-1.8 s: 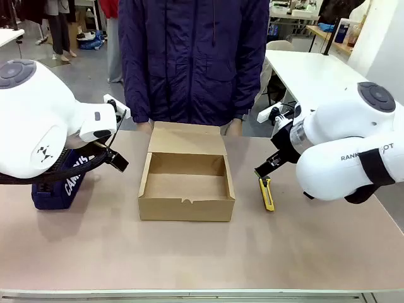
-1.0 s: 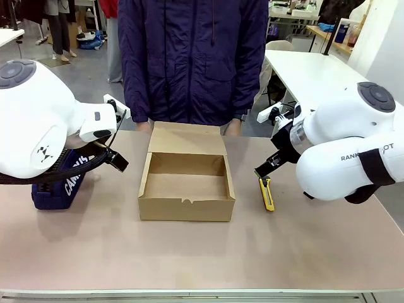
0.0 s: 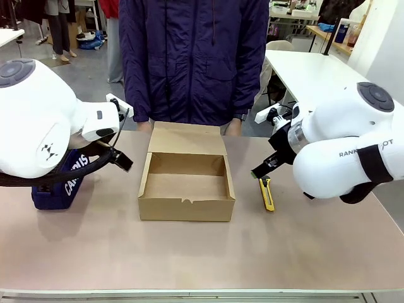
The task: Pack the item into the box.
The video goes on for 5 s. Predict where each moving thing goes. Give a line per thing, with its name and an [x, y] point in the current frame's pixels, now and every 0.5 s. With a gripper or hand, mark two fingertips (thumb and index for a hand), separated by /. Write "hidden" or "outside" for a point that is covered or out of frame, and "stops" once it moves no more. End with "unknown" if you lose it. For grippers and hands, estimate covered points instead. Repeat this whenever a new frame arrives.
hand on the right: [225, 138]/[229, 148] [224, 138]/[228, 148] [224, 137]/[228, 147] [224, 135]/[227, 146] [234, 113]/[230, 119] [243, 138]/[254, 154] [245, 144]/[260, 163] stops
robot's left gripper: [130, 168]/[108, 154] [105, 132]/[92, 132] outside outside outside stops
robot's right gripper: [272, 162]/[252, 175] [302, 151]/[293, 150] [379, 148]/[385, 131] [402, 157]/outside [399, 163]/outside [399, 165]/outside [399, 165]/outside [394, 160]/[398, 138] [347, 156]/[332, 140] [300, 186]/[273, 182] [293, 194]/[264, 196]

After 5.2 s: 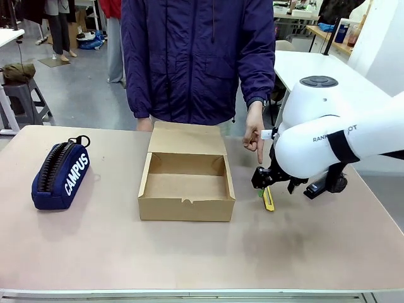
yellow utility knife: [266, 193] [266, 193] [266, 193] [268, 193] [269, 193] [255, 186] [231, 175] [207, 163] [181, 172] [187, 181] [186, 193]
hand on the left: [153, 134]/[148, 144] [153, 134]/[149, 144] [154, 134]/[150, 145] [155, 134]/[150, 145] [156, 134]/[151, 145] [152, 135]/[148, 145] [146, 136]/[142, 147] [140, 138]/[136, 148] [137, 138]/[133, 148] [142, 138]/[138, 148] [155, 136]/[150, 146]
hand on the right: [245, 145]/[260, 163] [245, 146]/[260, 164] [246, 146]/[260, 165] [246, 147]/[261, 166] [247, 148]/[261, 167] outside outside outside [219, 136]/[222, 146] outside outside
robot's right gripper: [290, 193]/[261, 194] [280, 193]/[252, 193] [276, 194]/[258, 193] [274, 193]/[264, 193] [272, 194]/[264, 193] [283, 195]/[275, 195] [277, 180]/[270, 182] [211, 164]/[207, 168] [182, 172]/[179, 177] [189, 181]/[186, 186] [194, 173]/[185, 191]

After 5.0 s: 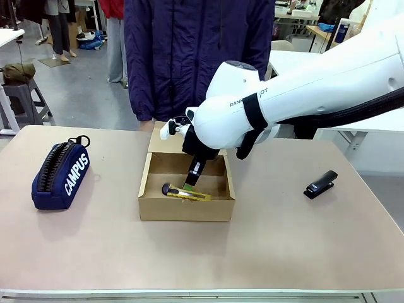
hand on the left: [155, 136]/[150, 146] [161, 134]/[157, 144] [158, 134]/[154, 144] [153, 136]/[149, 146] [151, 136]/[147, 146] [151, 136]/[147, 146] [152, 136]/[148, 146] outside outside outside [181, 142]/[169, 156]
hand on the right: outside outside outside [222, 138]/[225, 148] [222, 138]/[225, 149] [222, 139]/[225, 149] [222, 139]/[225, 149] outside outside outside [193, 142]/[207, 159]
robot's right gripper: [194, 173]/[185, 191] [193, 172]/[185, 189] [198, 153]/[187, 170] [294, 125]/[281, 121] [388, 135]/[392, 110] outside stops

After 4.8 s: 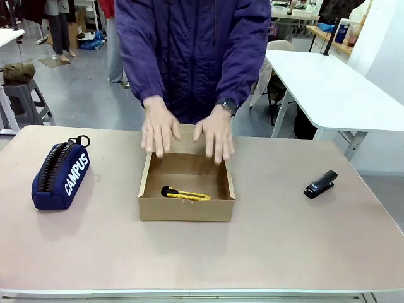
hand on the left: [179, 139]/[167, 151] [184, 146]/[171, 162] [184, 144]/[171, 160] [182, 122]/[174, 136] [168, 108]/[167, 119] [153, 134]/[148, 144] stops
hand on the right: [194, 140]/[209, 157] [191, 145]/[205, 162] [190, 144]/[203, 160] [197, 121]/[204, 137] [218, 108]/[218, 120] [231, 135]/[235, 146] [230, 135]/[234, 145] [229, 134]/[234, 145] [230, 134]/[234, 144] outside outside
robot's left gripper: outside outside outside [59, 111]/[61, 132] [128, 110]/[122, 126] [133, 117]/[127, 133] [134, 116]/[128, 132] [140, 131]/[137, 148] [153, 135]/[149, 153] [158, 130]/[155, 149] [160, 133]/[159, 146]
robot's right gripper: outside outside [403, 147]/outside [346, 145]/[346, 120] [284, 143]/[279, 121] [261, 141]/[258, 119] [262, 140]/[259, 119] [248, 150]/[245, 129] [220, 153]/[215, 133] [216, 153]/[211, 132] [214, 150]/[211, 135]

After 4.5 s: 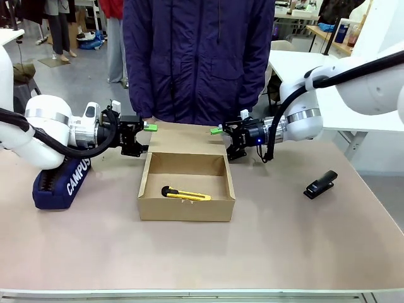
cardboard box with hinged lid: [187, 173] [187, 173] [187, 173] [187, 171] [187, 163] [187, 158] [186, 159] [185, 163] [183, 169] [181, 174] [181, 176]
robot's left gripper: [158, 130]/[155, 149] [160, 133]/[159, 146] [162, 136]/[160, 146] [163, 138]/[161, 147] [163, 134]/[161, 141] [159, 125]/[158, 130] [155, 126]/[154, 128] [154, 128]/[152, 127] [157, 138]/[156, 134] [156, 136]/[154, 132] [157, 143]/[156, 138]
robot's right gripper: [216, 153]/[211, 132] [214, 150]/[211, 135] [212, 148]/[210, 137] [212, 147]/[210, 136] [214, 136]/[213, 126] [216, 134]/[216, 126] [215, 133]/[215, 128] [215, 133]/[215, 132] [212, 137]/[214, 140] [210, 149]/[212, 154] [212, 147]/[214, 151]

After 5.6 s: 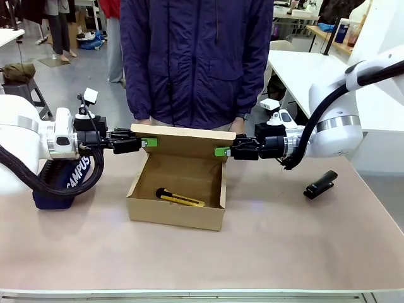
cardboard box with hinged lid: [181, 177] [181, 177] [181, 179] [180, 181] [179, 187] [179, 191] stops
hand on the left: [153, 134]/[148, 145] [153, 134]/[148, 145] [151, 134]/[147, 145] [151, 134]/[147, 145] [151, 134]/[147, 145] [152, 134]/[148, 145] [150, 135]/[145, 145] [146, 136]/[141, 146] [140, 138]/[136, 148] [141, 140]/[136, 150] [137, 140]/[133, 150]
hand on the right: [229, 136]/[233, 146] [229, 136]/[233, 146] [229, 136]/[232, 146] [227, 136]/[231, 146] [227, 136]/[231, 146] [227, 136]/[231, 146] [225, 135]/[229, 146] [222, 135]/[226, 145] [220, 135]/[223, 145] [222, 139]/[225, 149] [220, 137]/[223, 147]
robot's left gripper: [157, 142]/[155, 137] [157, 141]/[155, 135] [152, 141]/[149, 128] [150, 147]/[148, 131] [132, 151]/[134, 134] [108, 139]/[112, 123] [142, 147]/[143, 125] [156, 167]/[158, 145] [157, 182]/[161, 159] [156, 187]/[160, 164] [153, 185]/[157, 162]
robot's right gripper: [212, 146]/[214, 151] [212, 144]/[214, 150] [216, 140]/[221, 154] [217, 140]/[224, 158] [227, 144]/[233, 161] [246, 141]/[252, 158] [222, 142]/[221, 158] [210, 154]/[207, 169] [207, 162]/[205, 179] [209, 171]/[208, 189] [212, 165]/[211, 183]

